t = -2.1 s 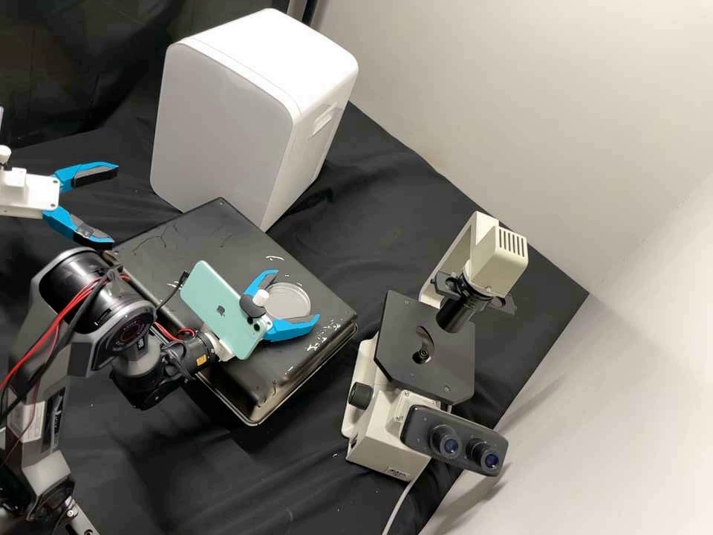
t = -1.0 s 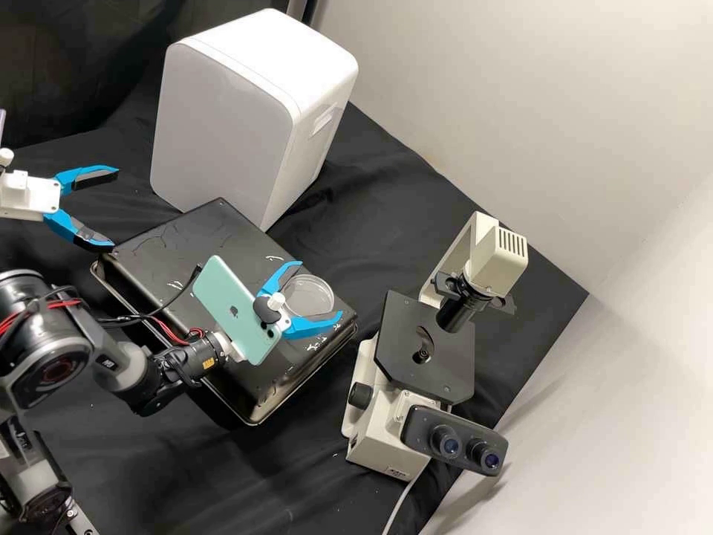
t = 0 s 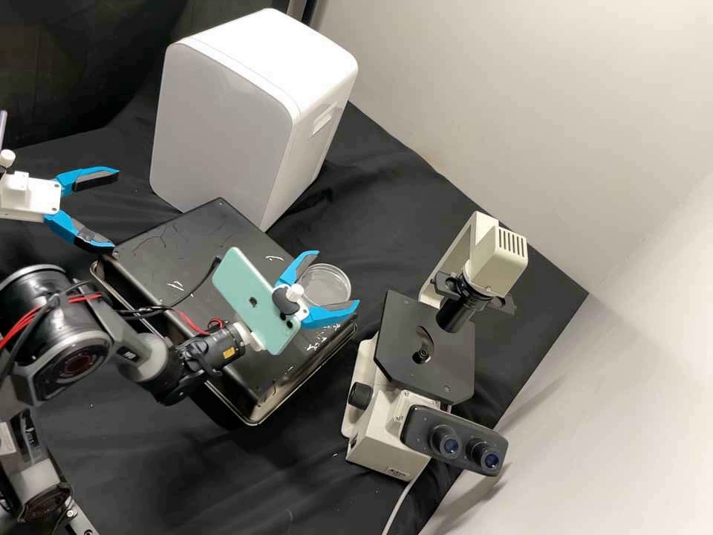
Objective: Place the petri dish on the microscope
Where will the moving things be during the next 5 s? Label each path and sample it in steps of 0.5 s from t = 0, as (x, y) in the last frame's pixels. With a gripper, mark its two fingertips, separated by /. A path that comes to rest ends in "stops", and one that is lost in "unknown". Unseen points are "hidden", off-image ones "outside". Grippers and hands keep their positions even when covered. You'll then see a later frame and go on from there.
clear petri dish: (324, 288) (357, 310) (382, 323) (397, 323) (403, 317) (402, 311) (402, 305) stops
right gripper: (319, 252)/(359, 301) (355, 274)/(390, 326) (382, 289)/(415, 341) (396, 289)/(429, 339) (400, 282)/(436, 329) (398, 277)/(436, 320) (397, 272)/(436, 313) stops

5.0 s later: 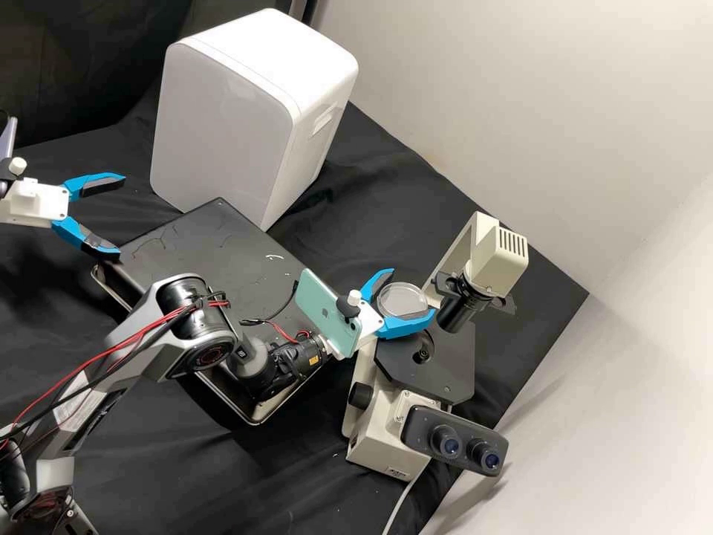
right gripper: (393, 269)/(436, 311) (389, 270)/(437, 320) (385, 271)/(439, 330) (384, 275)/(440, 338) (385, 277)/(440, 344) (389, 273)/(442, 344) (394, 273)/(446, 348) (396, 275)/(449, 348) (405, 281)/(457, 358) (416, 291)/(469, 370) (410, 287)/(462, 365)

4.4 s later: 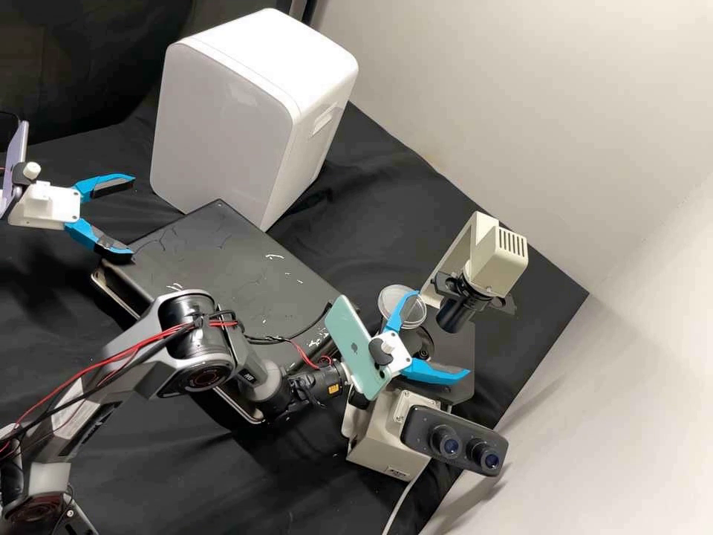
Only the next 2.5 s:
right gripper: (418, 292)/(470, 371) (412, 288)/(463, 366) (406, 283)/(456, 361) (397, 276)/(447, 351) (389, 269)/(440, 340) (385, 265)/(438, 333)

